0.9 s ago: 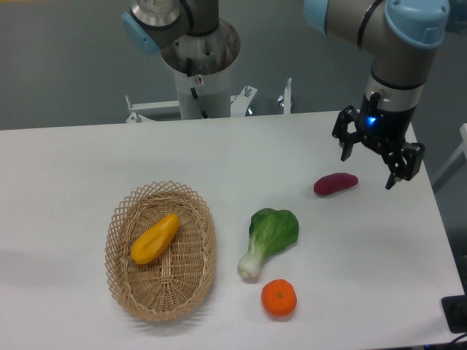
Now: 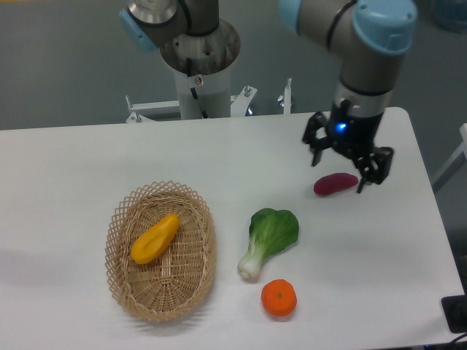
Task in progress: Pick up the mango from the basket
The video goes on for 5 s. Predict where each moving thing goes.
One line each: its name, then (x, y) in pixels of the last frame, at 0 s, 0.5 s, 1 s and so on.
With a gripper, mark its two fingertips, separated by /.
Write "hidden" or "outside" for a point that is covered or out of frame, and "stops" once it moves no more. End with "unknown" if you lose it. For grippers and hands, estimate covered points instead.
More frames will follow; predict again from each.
yellow mango: (155, 239) (155, 239) (155, 239) (155, 239) (155, 239) (155, 239) (156, 241) (159, 245) (173, 253) (232, 239) (299, 206)
gripper: (359, 188)/(317, 164) (294, 212)/(249, 193) (225, 237)/(185, 219) (191, 248)/(161, 224) (176, 246)/(148, 222) (174, 245)/(144, 222) (171, 247)/(152, 233) (167, 246)/(155, 238) (185, 256)/(170, 247) (249, 238)/(230, 228) (331, 201)/(312, 189)

